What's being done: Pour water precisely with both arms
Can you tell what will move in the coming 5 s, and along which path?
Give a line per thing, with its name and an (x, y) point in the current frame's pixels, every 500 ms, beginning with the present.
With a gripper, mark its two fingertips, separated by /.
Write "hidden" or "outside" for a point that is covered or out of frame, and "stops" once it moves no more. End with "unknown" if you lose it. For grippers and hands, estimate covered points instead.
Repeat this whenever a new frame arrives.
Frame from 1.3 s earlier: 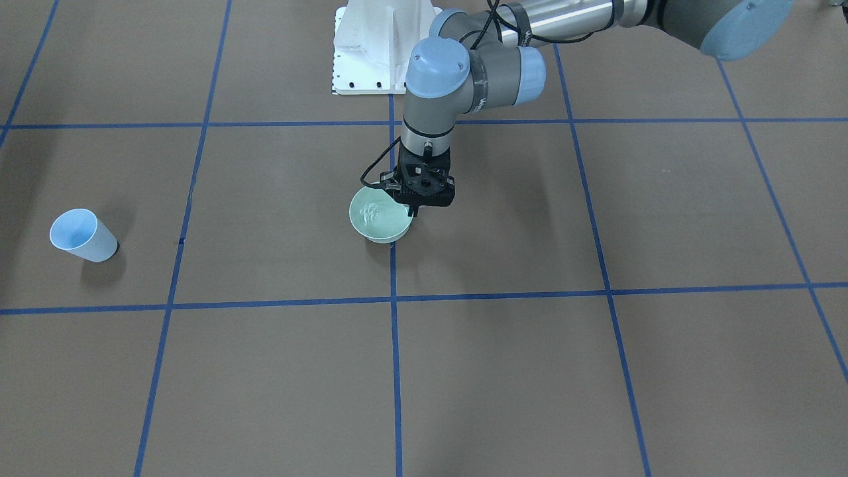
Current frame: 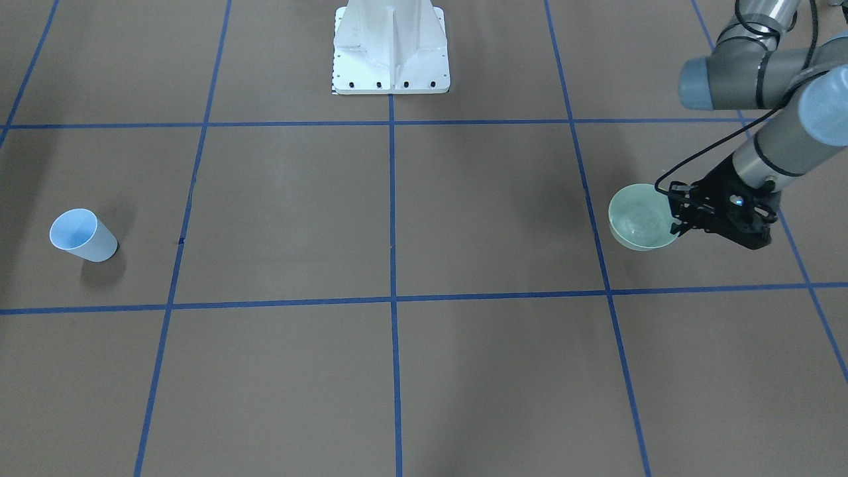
pale green bowl: (643, 217) (693, 220) (728, 223) stops
robot's left gripper: (671, 232)/(670, 231) (736, 237)/(735, 236) (759, 234)/(758, 234) (779, 239)/(756, 225) outside/(811, 220) outside outside outside outside outside outside

